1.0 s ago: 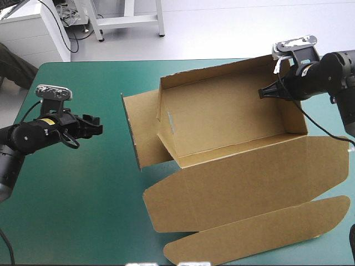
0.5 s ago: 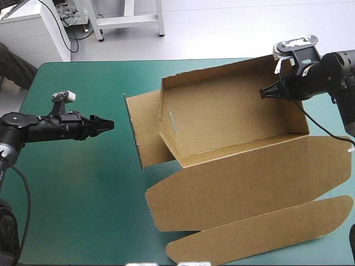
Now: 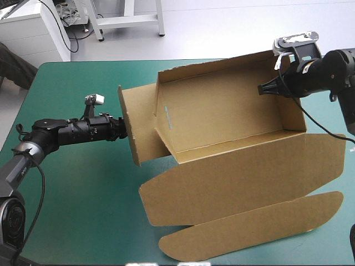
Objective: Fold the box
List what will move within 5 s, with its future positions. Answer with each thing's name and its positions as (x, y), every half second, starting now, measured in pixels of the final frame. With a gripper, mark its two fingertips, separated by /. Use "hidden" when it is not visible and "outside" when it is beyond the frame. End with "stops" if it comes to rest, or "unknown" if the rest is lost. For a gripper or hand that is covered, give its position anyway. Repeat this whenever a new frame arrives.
brown cardboard box: (234, 156) (230, 158) (231, 159) (227, 160) (220, 163) (213, 166) (205, 172) (197, 178) (195, 177) stops
left gripper: (148, 123)/(148, 127) (154, 115)/(154, 119) (150, 108)/(151, 112) (150, 108)/(151, 111) (153, 110)/(153, 114) (154, 113)/(155, 117) (150, 117)/(152, 120) (147, 121)/(150, 123) (147, 122)/(150, 122) (148, 122)/(151, 122) (150, 122)/(153, 122)
right gripper: (276, 92)/(280, 91) (270, 94)/(273, 93) (267, 94)/(271, 94) (259, 95)/(263, 94) (248, 96)/(251, 96) (238, 99)/(242, 98) (234, 107)/(237, 107) (229, 115)/(232, 115) (229, 119)/(233, 119) stops

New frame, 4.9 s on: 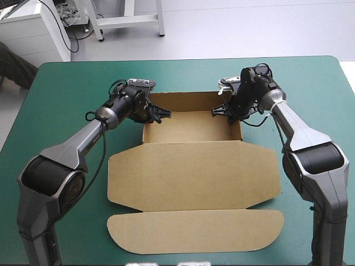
brown cardboard box: (194, 176) (199, 176) (200, 176) (200, 176) (201, 176) (208, 178) (256, 161) (297, 157) stops
left gripper: (149, 122)/(151, 122) (154, 119)/(157, 120) (150, 106)/(154, 107) (107, 68)/(111, 71) (49, 149)/(52, 153) (62, 206)/(66, 209) (66, 221)/(69, 223) stops
right gripper: (229, 123)/(232, 122) (228, 113)/(236, 111) (234, 101)/(243, 100) (239, 92)/(248, 90) (232, 103)/(240, 102) (234, 113)/(238, 112) (292, 111)/(295, 112) (354, 115)/(354, 117) (354, 111)/(354, 113) outside outside

